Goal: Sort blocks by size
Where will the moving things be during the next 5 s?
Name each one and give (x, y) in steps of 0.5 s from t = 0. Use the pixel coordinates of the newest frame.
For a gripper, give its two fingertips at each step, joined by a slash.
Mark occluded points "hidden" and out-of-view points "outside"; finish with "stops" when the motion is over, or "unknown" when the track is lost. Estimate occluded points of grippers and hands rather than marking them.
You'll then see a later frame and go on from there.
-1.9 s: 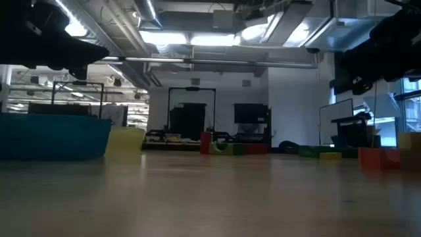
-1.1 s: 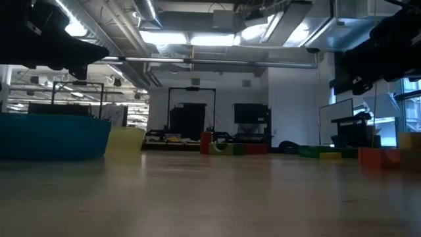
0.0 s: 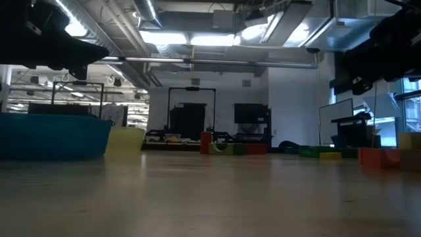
red arch block: (381, 159) (381, 159) (381, 159) (381, 159) (381, 159) (381, 159) (381, 159) (366, 148) (285, 97) (225, 55) (205, 35)
robot's left gripper: (107, 55)/(107, 54) (107, 53)/(107, 52) (104, 17)/(104, 17) (114, 28)/(113, 28) (124, 39)/(124, 38) (124, 38)/(124, 38) (124, 38)/(124, 38) (124, 38)/(124, 38) (127, 41)/(124, 35) (149, 45)/(147, 34) (182, 42)/(179, 31)
robot's right gripper: (338, 68)/(337, 68) (333, 69)/(332, 69) (329, 65)/(328, 65) (346, 95)/(346, 95) (384, 129)/(379, 131) (392, 148)/(368, 147) (388, 169)/(372, 165) (376, 162)/(365, 160) (273, 105)/(271, 105) (211, 39)/(212, 44) (193, 24)/(195, 30)

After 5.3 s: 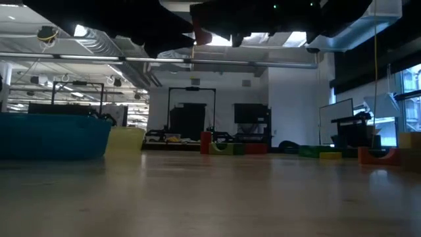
red arch block: (202, 31) (204, 22) (205, 16) (199, 17) (159, 29) (95, 73) hidden hidden hidden hidden hidden
robot's left gripper: (196, 41)/(195, 29) (199, 27)/(199, 14) (205, 17)/(204, 3) (205, 20)/(205, 12) (170, 42)/(167, 35) (91, 99)/(87, 96) (62, 127)/(57, 127) (71, 114)/(65, 111) (119, 82)/(115, 75) (133, 84)/(130, 78) (133, 85)/(130, 78)
robot's right gripper: (189, 12)/(191, 20) (188, 6)/(190, 15) outside/(189, 2) outside/(182, 1) (203, 1)/(201, 20) (233, 78)/(233, 89) (234, 93)/(234, 100) (233, 95)/(235, 101) (251, 106)/(255, 106) (335, 119)/(332, 115) (363, 140)/(360, 134)

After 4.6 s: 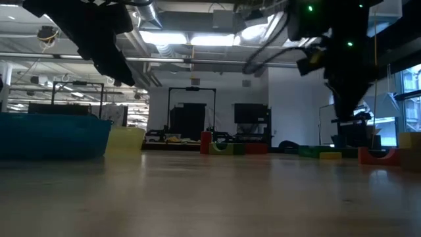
red arch block: (379, 156) (379, 156) (379, 156) (379, 156) (315, 133) (259, 108) (230, 74) (214, 58) (203, 48) (197, 43) (196, 41)
robot's left gripper: (133, 84)/(130, 78) (133, 85)/(130, 78) (133, 84)/(129, 78) (133, 84)/(129, 78) (136, 81)/(133, 75) (161, 75)/(159, 67) (180, 77)/(180, 65) (192, 72)/(194, 59) (194, 68)/(194, 52) (194, 64)/(193, 49) (195, 51)/(193, 34)
robot's right gripper: (347, 123)/(342, 118) (367, 144)/(363, 139) (367, 159)/(363, 154) (370, 166)/(367, 163) (316, 143)/(316, 142) (236, 91)/(237, 95) (215, 51)/(215, 58) (202, 46)/(202, 53) (192, 33)/(193, 41) (179, 33)/(180, 40) (179, 31)/(180, 37)

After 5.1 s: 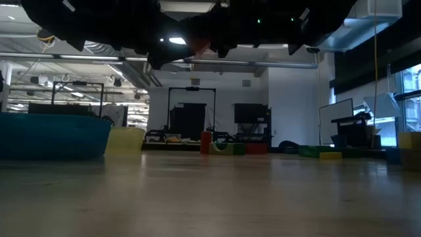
red arch block: (195, 40) (189, 34) (187, 37) (166, 54) (112, 75) (80, 87) hidden hidden hidden hidden hidden
robot's left gripper: (196, 51)/(193, 34) (197, 40)/(194, 26) (196, 37)/(194, 30) (172, 62)/(170, 57) (108, 90)/(106, 86) (66, 121)/(62, 121) (62, 129)/(55, 129) (102, 95)/(98, 92) (139, 81)/(138, 76) (138, 90)/(138, 85) (139, 90)/(139, 84)
robot's right gripper: (177, 25)/(179, 32) (171, 16)/(172, 24) (171, 12)/(172, 24) (199, 2)/(196, 24) (238, 77)/(236, 88) (243, 94)/(243, 102) (244, 95)/(244, 102) (241, 97)/(244, 102) (242, 115)/(250, 113) (241, 142)/(246, 137) (235, 151)/(238, 148)

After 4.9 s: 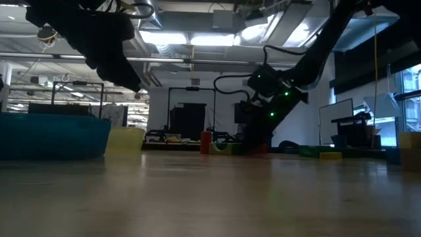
dark green block: (237, 149) (237, 149) (237, 134) (218, 92) (208, 70) (203, 63) (202, 65) (198, 69) (165, 72) (92, 87) (45, 112)
robot's left gripper: (139, 90)/(139, 84) (139, 90)/(139, 84) (139, 89)/(139, 84) (154, 72)/(156, 62) (179, 63)/(184, 49) (197, 69)/(203, 52) (201, 68)/(207, 51) (203, 64)/(207, 54) (184, 55)/(184, 49) (98, 80)/(94, 75) (69, 119)/(64, 119)
robot's right gripper: (237, 153)/(241, 150) (238, 151)/(238, 151) (238, 132)/(238, 131) (217, 94)/(218, 93) (204, 63)/(205, 63) (203, 69)/(203, 68) (199, 66)/(200, 65) (199, 68)/(201, 67) (219, 56)/(221, 59) (233, 87)/(235, 89) (233, 89)/(235, 92)

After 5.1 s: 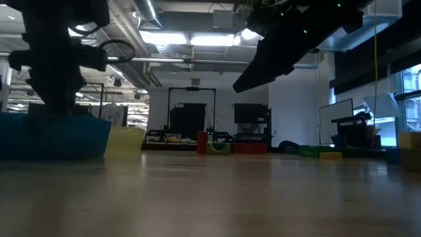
light green arch block: (218, 149) (218, 149) (218, 149) (218, 149) (218, 149) (218, 149) (219, 149) (220, 149) (222, 139) (205, 122) (187, 96)
robot's left gripper: (71, 123)/(67, 123) (71, 131)/(66, 132) (91, 103)/(85, 99) (109, 90)/(103, 84) (110, 90)/(104, 84) (113, 88)/(108, 82) (112, 88)/(107, 82) (114, 88)/(108, 82) (123, 81)/(118, 75) (157, 77)/(153, 71) (171, 87)/(165, 80)
robot's right gripper: (233, 89)/(235, 92) (234, 90)/(236, 93) (235, 100)/(242, 101) (230, 122)/(236, 122) (221, 142)/(228, 140) (221, 147)/(228, 144) (224, 153)/(227, 150) (226, 154)/(228, 152) (228, 143)/(230, 141) (213, 128)/(214, 128) (189, 100)/(191, 102)

